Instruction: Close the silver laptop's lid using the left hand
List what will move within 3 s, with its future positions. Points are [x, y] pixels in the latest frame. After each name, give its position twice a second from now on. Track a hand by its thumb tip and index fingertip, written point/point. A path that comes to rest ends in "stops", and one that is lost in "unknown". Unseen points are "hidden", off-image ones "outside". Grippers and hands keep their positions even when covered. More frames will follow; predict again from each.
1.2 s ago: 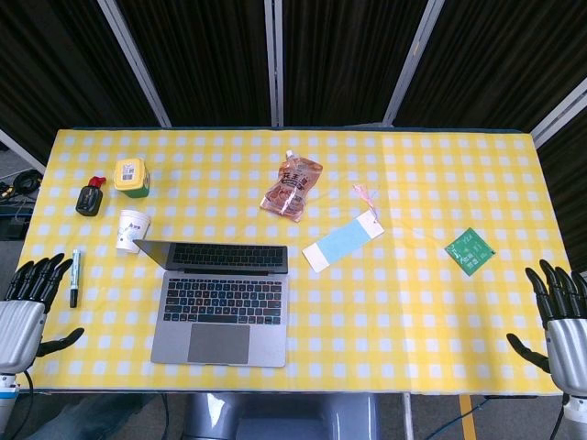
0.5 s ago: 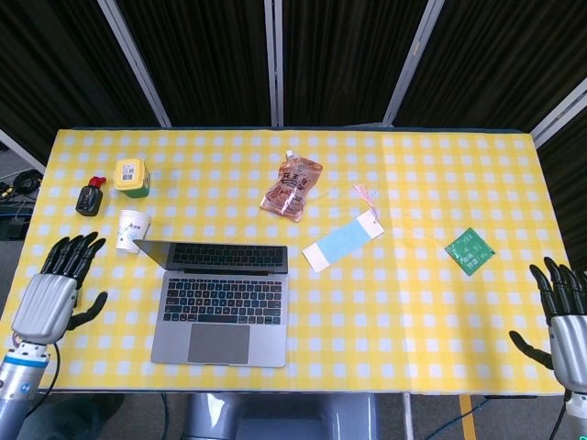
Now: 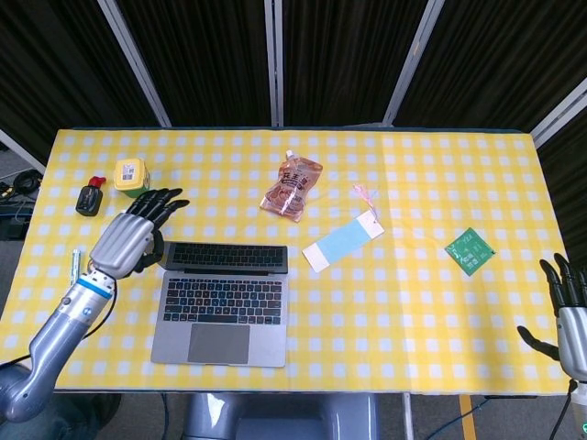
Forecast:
silver laptop: [220, 302] [220, 302] [220, 314] stops
left robot hand: [158, 232]/[188, 202] [192, 236]/[213, 240] [189, 262]/[210, 269] [187, 301]/[205, 310] [192, 322]/[209, 332] [200, 337]/[215, 348] [197, 325]/[218, 329]

